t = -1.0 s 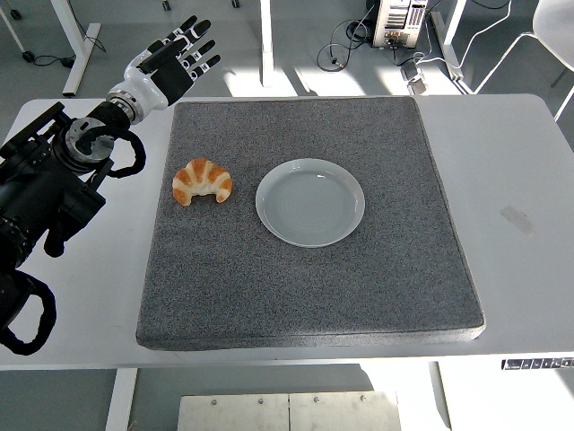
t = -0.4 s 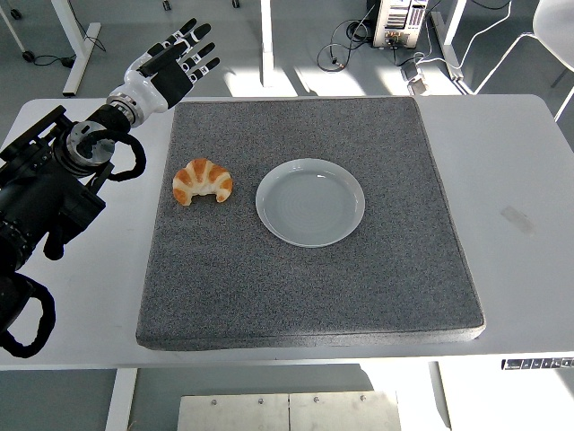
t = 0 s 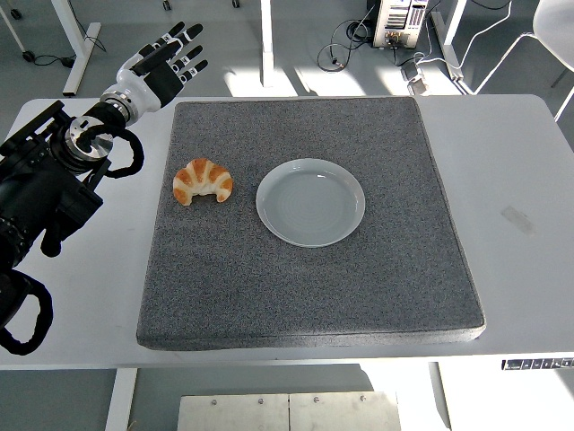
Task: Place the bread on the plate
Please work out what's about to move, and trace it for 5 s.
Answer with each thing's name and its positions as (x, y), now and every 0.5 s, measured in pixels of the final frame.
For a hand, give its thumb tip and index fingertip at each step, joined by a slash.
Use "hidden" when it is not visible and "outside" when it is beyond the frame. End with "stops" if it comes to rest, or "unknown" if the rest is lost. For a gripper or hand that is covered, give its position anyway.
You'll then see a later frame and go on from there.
croissant: (202, 181) (202, 181) (202, 181) (202, 181) (202, 181) (202, 181) (202, 181) (202, 181) (202, 185) (213, 116) (250, 130)
black and white robot hand: (201, 26)/(182, 23) (198, 1)/(180, 1) (230, 7)/(210, 0) (231, 46)/(217, 19) (194, 126)/(209, 66) (190, 181)/(201, 121) (191, 196)/(199, 139) (212, 200)/(216, 146) (211, 191)/(219, 166) (224, 120)/(233, 96) (260, 135)/(272, 112)

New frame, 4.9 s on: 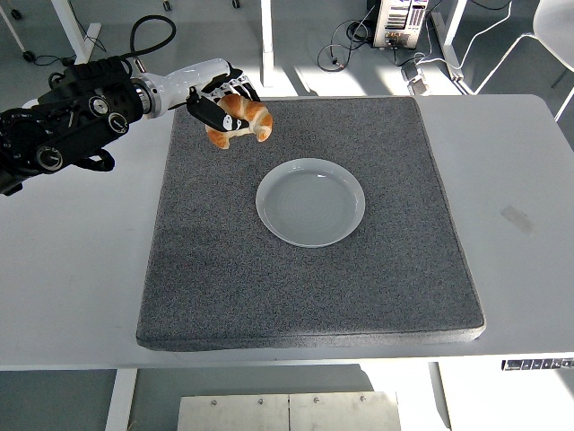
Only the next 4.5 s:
croissant: (238, 119) (293, 168) (297, 181) (296, 187) (291, 182) (289, 184) stops
black and white robot hand: (248, 124)/(259, 101) (303, 174)/(318, 154) (307, 187)/(321, 167) (306, 192)/(319, 173) (299, 195)/(315, 154) (315, 161)/(337, 91) (305, 88)/(300, 24) (248, 55)/(220, 12) (188, 34)/(159, 25) (210, 55)/(185, 51)

